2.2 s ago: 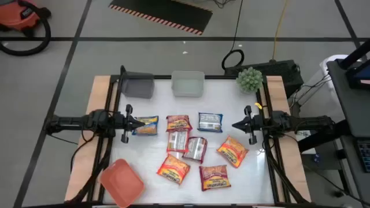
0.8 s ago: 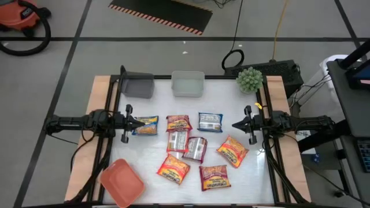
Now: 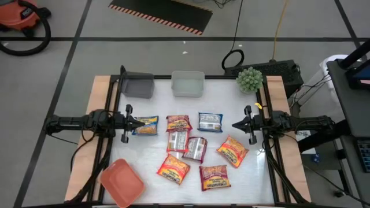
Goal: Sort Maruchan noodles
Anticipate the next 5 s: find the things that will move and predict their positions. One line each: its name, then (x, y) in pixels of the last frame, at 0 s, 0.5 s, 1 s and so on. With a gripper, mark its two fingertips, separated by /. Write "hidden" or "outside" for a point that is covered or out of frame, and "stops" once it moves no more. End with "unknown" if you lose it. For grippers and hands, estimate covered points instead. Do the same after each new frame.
robot's left gripper: (145, 125)/(145, 125) (145, 125)/(145, 125) (145, 125)/(145, 125) (145, 125)/(145, 125) (145, 125)/(145, 125) (145, 125)/(145, 125) (145, 125)/(145, 125) (145, 125)/(145, 125) (145, 124)/(145, 124) (145, 122)/(145, 122) (143, 113)/(143, 114)
robot's right gripper: (232, 127)/(232, 127) (232, 127)/(232, 127) (232, 127)/(232, 127) (232, 127)/(232, 127) (232, 127)/(232, 127) (236, 120)/(236, 120) (234, 112)/(234, 111) (225, 114)/(225, 113) (227, 122)/(227, 120) (228, 136)/(228, 134) (230, 145)/(230, 144)

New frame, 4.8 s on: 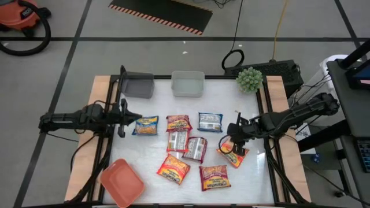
orange noodle packet: (232, 151) (232, 151) (232, 151) (232, 151) (232, 151) (232, 151) (231, 151) (229, 151) (221, 143) (212, 135) (205, 123)
robot's left gripper: (142, 116)/(142, 116) (151, 120)/(151, 122) (162, 139)/(162, 141) (167, 141)/(166, 142) (169, 140)/(168, 142) (169, 140)/(169, 142) (169, 140)/(169, 141) (170, 139)/(170, 140) (175, 128)/(175, 129) (178, 123)/(178, 129) (179, 113)/(180, 125)
robot's right gripper: (231, 141)/(231, 140) (234, 149)/(234, 148) (244, 157)/(244, 154) (251, 156)/(251, 147) (249, 155)/(249, 147) (246, 154)/(247, 146) (245, 153)/(245, 149) (242, 148)/(242, 148) (233, 139)/(233, 139) (223, 128)/(223, 128) (213, 114)/(213, 114)

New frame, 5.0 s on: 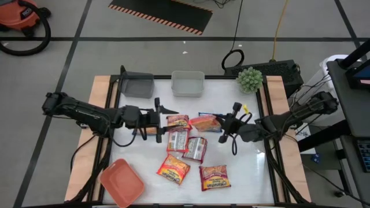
robot's left gripper: (179, 113)/(180, 125) (190, 113)/(192, 128) (197, 116)/(198, 131) (200, 116)/(201, 128) (200, 118)/(201, 124) (200, 118)/(201, 124) (200, 118)/(201, 124) (201, 122)/(201, 127) (202, 122)/(202, 129) (202, 120)/(202, 127) (201, 118)/(201, 125)
robot's right gripper: (213, 114)/(213, 114) (211, 114)/(211, 114) (211, 112)/(211, 112) (211, 111)/(211, 111) (211, 111)/(211, 111) (212, 113)/(214, 109) (220, 119)/(222, 111) (214, 128)/(216, 117) (209, 130)/(209, 122) (209, 127)/(209, 122) (209, 125)/(209, 120)

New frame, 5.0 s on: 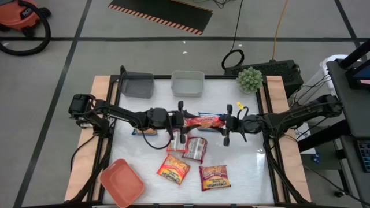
orange noodle packet: (205, 122) (207, 118) (209, 115) (207, 113) (204, 112) (203, 115) (202, 117) (201, 117) (197, 117) (187, 109) (171, 91)
robot's left gripper: (201, 118)/(201, 125) (194, 109)/(197, 122) (180, 104)/(184, 117) (182, 107)/(186, 119) (185, 108)/(189, 120) (194, 112)/(196, 123) (198, 115)/(198, 122) (198, 116)/(198, 123) (193, 116)/(193, 123) (182, 107)/(184, 113) (164, 89)/(167, 94)
robot's right gripper: (209, 125)/(209, 120) (210, 123)/(210, 118) (212, 119)/(213, 115) (210, 114)/(211, 109) (203, 118)/(204, 113) (202, 123)/(202, 118) (202, 122)/(202, 117) (202, 121)/(202, 117) (206, 122)/(207, 114) (218, 122)/(218, 113) (219, 122)/(220, 113)

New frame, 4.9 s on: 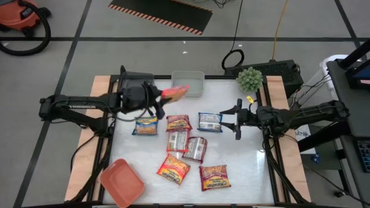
orange noodle packet: (174, 94) (157, 83) (139, 80) (136, 81) (135, 85) (135, 87) stops
robot's left gripper: (169, 92)/(171, 97) (152, 83)/(156, 87) (135, 77)/(140, 80) (134, 80)/(139, 82) (132, 84)/(138, 86) (129, 81)/(137, 85) (131, 83)/(139, 87) (149, 94)/(154, 101) (157, 100)/(160, 109) (159, 101)/(162, 110) (160, 99)/(163, 109)
robot's right gripper: (219, 122)/(220, 113) (219, 123)/(220, 113) (218, 122)/(219, 113) (218, 122)/(219, 113) (218, 122)/(219, 113) (218, 122)/(219, 113) (218, 122)/(219, 113) (214, 118)/(217, 110) (210, 127)/(212, 119) (220, 132)/(222, 125) (221, 133)/(222, 127)

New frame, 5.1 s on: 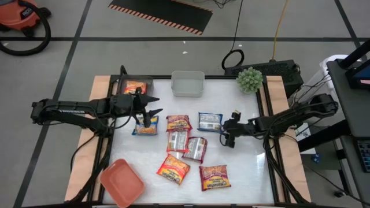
robot's left gripper: (160, 99)/(163, 109) (160, 98)/(163, 108) (161, 97)/(164, 107) (161, 97)/(164, 107) (162, 98)/(165, 108) (171, 101)/(174, 111) (184, 108)/(186, 118) (195, 113)/(196, 123) (199, 114)/(200, 127) (201, 114)/(202, 127) (201, 116)/(203, 125)
robot's right gripper: (220, 133)/(221, 126) (220, 132)/(222, 126) (219, 132)/(220, 128) (217, 130)/(217, 128) (214, 124)/(214, 124) (214, 119)/(214, 119) stops

